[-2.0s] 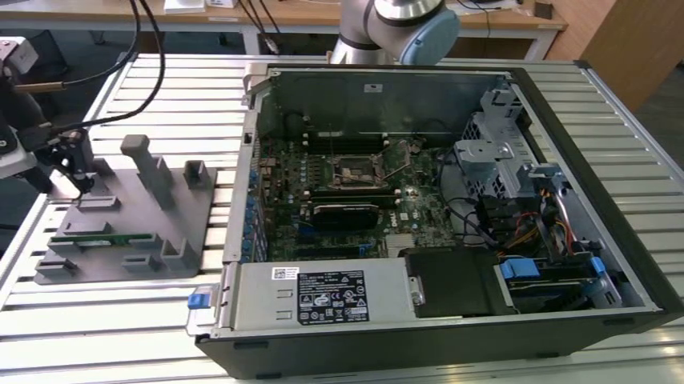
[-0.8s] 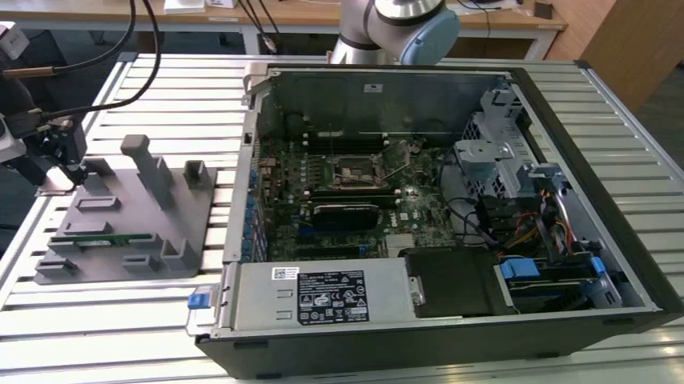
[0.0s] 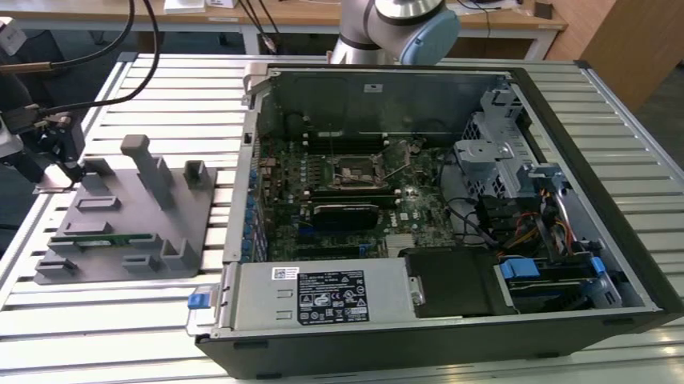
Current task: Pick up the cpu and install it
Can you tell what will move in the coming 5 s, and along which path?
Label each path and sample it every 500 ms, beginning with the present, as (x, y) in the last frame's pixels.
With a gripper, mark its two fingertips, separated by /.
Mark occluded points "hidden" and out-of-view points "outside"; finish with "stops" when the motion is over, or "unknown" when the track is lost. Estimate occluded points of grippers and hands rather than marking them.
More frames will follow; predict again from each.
silver CPU chip: (55, 178) (53, 177) (51, 175) (49, 172) (46, 169) (43, 165) (40, 162) (37, 158) (33, 155) (29, 151) (26, 147)
gripper: (85, 187)/(52, 188) (84, 186)/(51, 187) (83, 184)/(50, 186) (80, 180)/(46, 181) (78, 177)/(44, 179) (76, 175)/(42, 177) (75, 173)/(40, 174) (72, 169)/(37, 170) (68, 164)/(33, 166) (65, 161)/(30, 162) (63, 157)/(27, 158)

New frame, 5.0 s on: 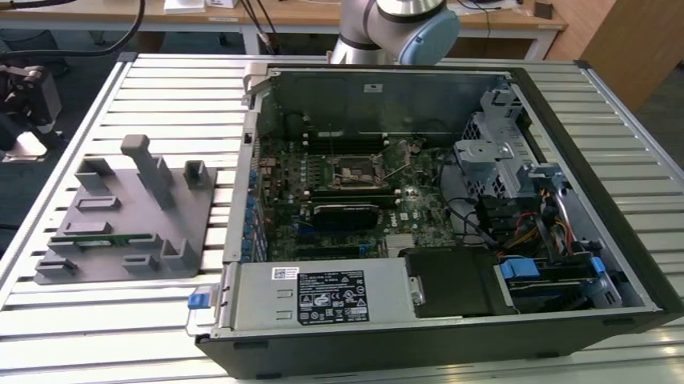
silver CPU chip: (26, 147) (23, 144) (19, 139) (15, 132) (11, 124) (7, 116) (2, 107) (0, 102) hidden hidden hidden
gripper: (63, 157)/(27, 158) (61, 154)/(24, 155) (58, 151)/(22, 152) (54, 145)/(16, 146) (48, 137)/(10, 139) (41, 128)/(2, 129) (33, 118)/outside (25, 106)/outside (21, 100)/outside (21, 100)/outside (28, 100)/outside

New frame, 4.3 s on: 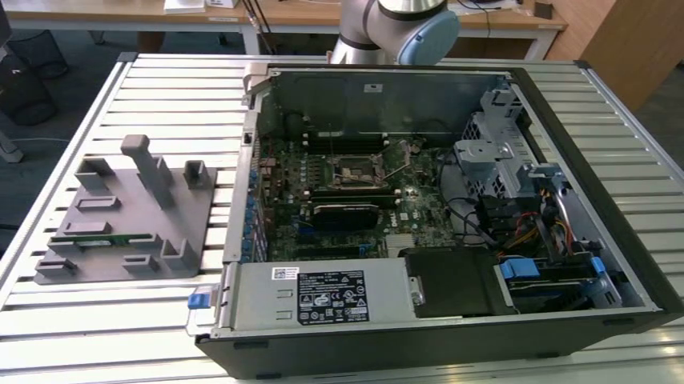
silver CPU chip: hidden hidden hidden hidden (3, 85) (7, 85) (11, 85) (15, 85) (19, 85) (23, 85) (27, 85)
gripper: (21, 100)/outside (25, 100)/outside (31, 100)/outside (36, 100)/outside (42, 100)/outside (46, 100)/(4, 101) (50, 100)/(9, 101) (54, 100)/(12, 100) (60, 99)/(18, 100) (64, 99)/(22, 100) (67, 99)/(26, 100)

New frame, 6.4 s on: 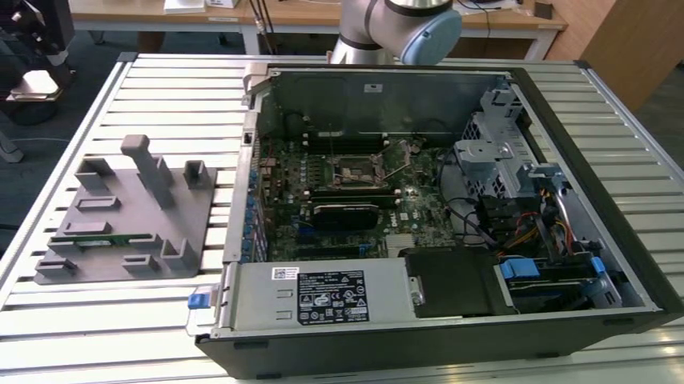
silver CPU chip: (36, 85) (45, 85) (53, 85) (61, 85) (69, 84) (77, 84) (84, 84) (92, 84) (99, 84) (106, 84) (112, 84)
gripper: (76, 99)/(34, 100) (82, 98)/(41, 99) (93, 98)/(52, 99) (102, 98)/(61, 99) (108, 98)/(67, 99) (114, 98)/(73, 99) (122, 98)/(81, 99) (129, 98)/(89, 98) (134, 98)/(94, 98) (138, 98)/(98, 98) (145, 98)/(104, 98)

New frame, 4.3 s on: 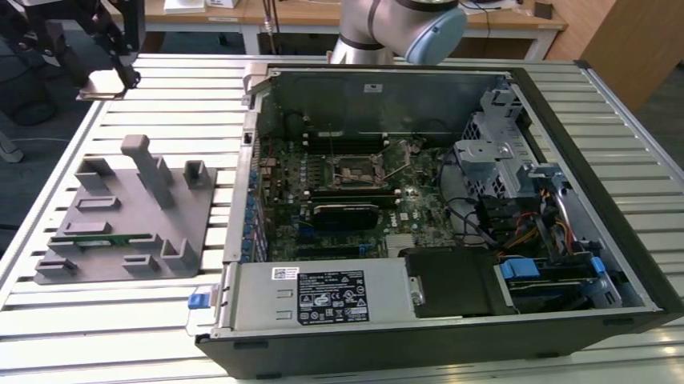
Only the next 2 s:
silver CPU chip: (104, 84) (109, 84) (117, 84) (125, 83) (131, 83)
gripper: (137, 98)/(96, 98) (142, 98)/(101, 98) (150, 98)/(110, 98) (157, 98)/(117, 98) (163, 97)/(123, 98)

